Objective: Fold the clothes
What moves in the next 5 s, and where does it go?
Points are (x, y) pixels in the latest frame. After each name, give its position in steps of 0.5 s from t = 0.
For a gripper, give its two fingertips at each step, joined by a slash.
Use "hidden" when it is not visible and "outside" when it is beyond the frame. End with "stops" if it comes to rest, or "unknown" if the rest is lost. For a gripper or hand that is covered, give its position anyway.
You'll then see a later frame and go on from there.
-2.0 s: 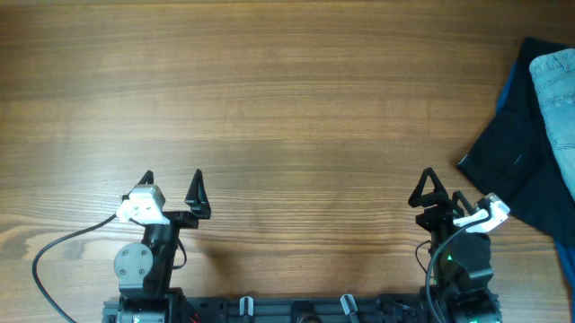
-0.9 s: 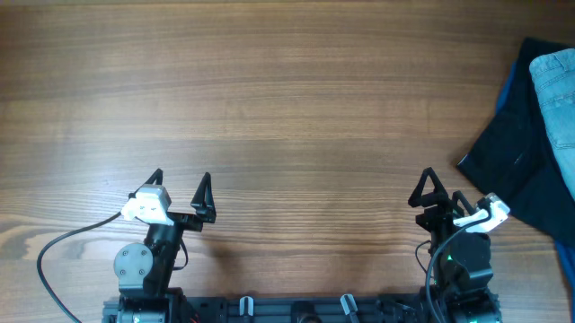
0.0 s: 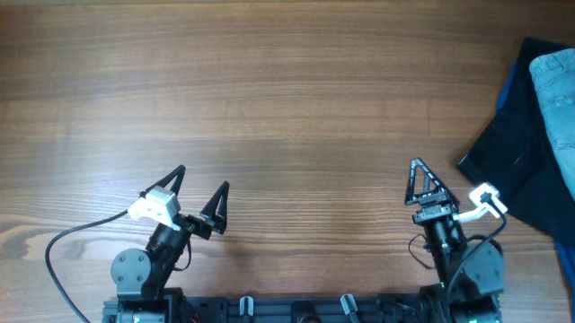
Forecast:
light blue denim shorts: (561, 109) (561, 109) (561, 109) (561, 109) (561, 109) (561, 109) (561, 109) (514, 70) (411, 87) (329, 93) (357, 55)
robot's left gripper: (184, 167)/(225, 182) (170, 158)/(213, 161) (180, 123)/(220, 113) (188, 131)/(225, 116) (190, 134)/(226, 119) (189, 134)/(226, 119) (190, 132)/(226, 116) (154, 111)/(191, 92) (128, 124)/(169, 107) (124, 128)/(167, 110) (123, 134)/(166, 116)
robot's right gripper: (413, 161)/(426, 171) (349, 136)/(383, 137) (448, 57)/(488, 79) (525, 82)/(558, 108) (530, 82)/(565, 108) (537, 92)/(570, 115) (554, 114)/(555, 115) (515, 25)/(515, 25) (279, 107)/(280, 107) (284, 40)/(285, 40) outside

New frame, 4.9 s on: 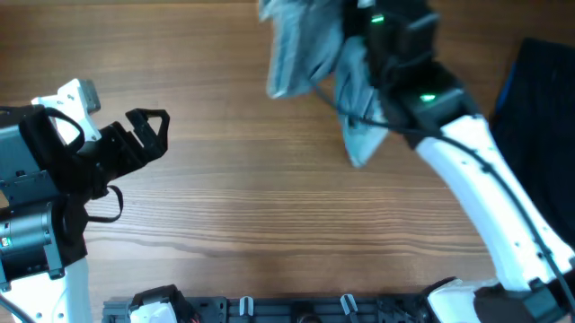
light blue denim shorts: (331, 63) (400, 61) (346, 131) (339, 130) (305, 128) (280, 150) (275, 154) (275, 154) (275, 154) (274, 153) (295, 135)
robot's left gripper: (123, 134)/(166, 115) (119, 135)/(164, 116) (120, 138)/(164, 119) (121, 141)/(166, 122) (118, 142)/(163, 121) (114, 143)/(160, 122) (114, 143)/(160, 122) (116, 141)/(160, 120) (124, 149)/(167, 127) (123, 144)/(166, 122) (122, 140)/(165, 119)
robot's right gripper: outside (294, 21)/(317, 13) (305, 54)/(343, 44) (320, 101)/(346, 98) (226, 134)/(229, 131) (308, 117)/(333, 112) (343, 137)/(375, 138) (351, 95)/(352, 95) (335, 98)/(365, 89) (349, 141)/(354, 139) (312, 3)/outside

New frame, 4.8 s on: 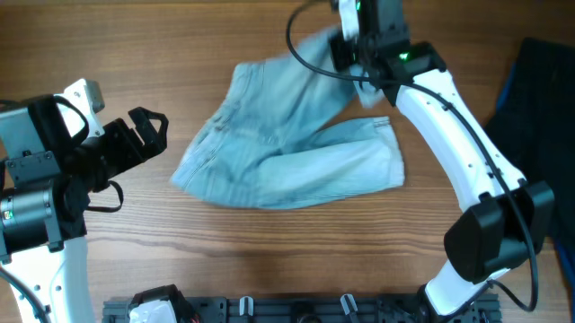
light blue denim shorts: (291, 136) (302, 132) (313, 127) (313, 127) (316, 127) (318, 127) (316, 129) (303, 134) (286, 140) stops
robot's left gripper: (122, 140)/(165, 119) (124, 145)/(167, 124) (175, 145)/(207, 135) (194, 151)/(222, 142) (198, 169)/(198, 169) (181, 157)/(200, 145) (219, 173)/(235, 168) (189, 180)/(189, 180) (180, 182)/(187, 178) stops
robot's right gripper: (338, 33)/(338, 33) (331, 53)/(373, 42) (349, 84)/(391, 81) (359, 98)/(404, 98) (374, 92)/(420, 97) (381, 114)/(422, 125) (393, 111)/(434, 125) (402, 109)/(440, 125) (376, 134)/(397, 141) (341, 90)/(366, 91) (332, 78)/(355, 81)

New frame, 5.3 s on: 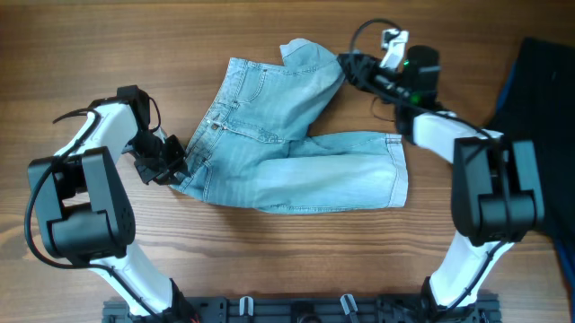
robot's left gripper: (181, 182)/(189, 176) (181, 182)/(190, 175) (181, 182)/(193, 173) (181, 182)/(191, 175) (179, 159)/(191, 151) (169, 138)/(188, 128) (168, 135)/(188, 126) stops
robot's right gripper: (340, 58)/(349, 61) (359, 79)/(381, 84) (356, 76)/(373, 78) (349, 90)/(364, 91) (360, 102)/(377, 103) (353, 94)/(354, 94) (380, 77)/(381, 77) (370, 95)/(400, 99) (362, 81)/(364, 82) (364, 83)/(366, 84) (348, 48)/(368, 54)

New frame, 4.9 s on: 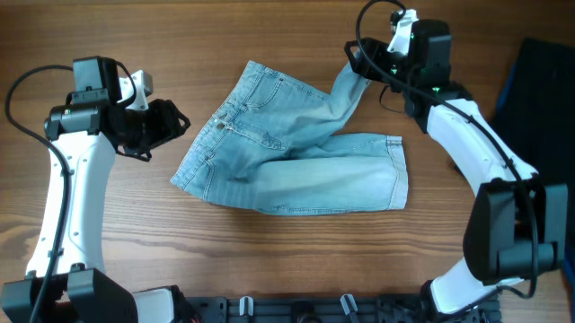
light blue denim shorts: (289, 148) (290, 148) (290, 148) (290, 148) (294, 150) (301, 153) (306, 154) (306, 154) (305, 154) (309, 155) (317, 154)
robot's left gripper: (167, 133)/(188, 123) (167, 136)/(190, 125) (192, 132)/(221, 125) (235, 130)/(256, 129) (236, 146)/(246, 146) (235, 147)/(246, 147) (234, 149)/(245, 148) (233, 149)/(247, 148) (232, 149)/(247, 148) (232, 149)/(247, 148) (222, 143)/(242, 139)
robot's right gripper: (347, 47)/(366, 52) (359, 73)/(383, 79) (359, 93)/(382, 99) (371, 88)/(388, 92) (389, 76)/(392, 76) (362, 54)/(386, 56) (405, 89)/(419, 95) (387, 89)/(405, 97) (379, 89)/(391, 94) (422, 70)/(423, 71) (437, 133)/(457, 141)

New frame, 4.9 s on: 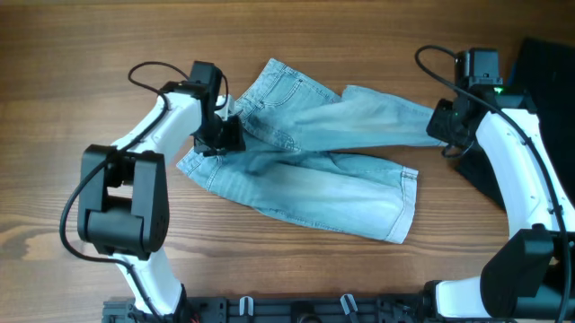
light blue denim shorts: (317, 153) (314, 154) (286, 152) (249, 153) (249, 153) (249, 153) (250, 153) (256, 150) (262, 147) (269, 148) (276, 149)
robot's left gripper: (226, 151)/(243, 147) (218, 102)/(245, 98) (225, 120)/(225, 120) (153, 148)/(153, 147) (154, 148)/(154, 148) (154, 149)/(155, 148) (154, 153)/(158, 150) (148, 145)/(155, 141) (147, 157)/(150, 154) (134, 158)/(144, 152) (173, 184)/(186, 178)
robot's right gripper: (447, 134)/(450, 135) (412, 130)/(444, 141) (406, 125)/(436, 137) (383, 128)/(408, 137) (374, 138)/(375, 138) (353, 156)/(367, 160) (363, 161)/(363, 161) (388, 137)/(417, 141) (363, 194)/(388, 202) (359, 207)/(361, 208) (403, 197)/(404, 197)

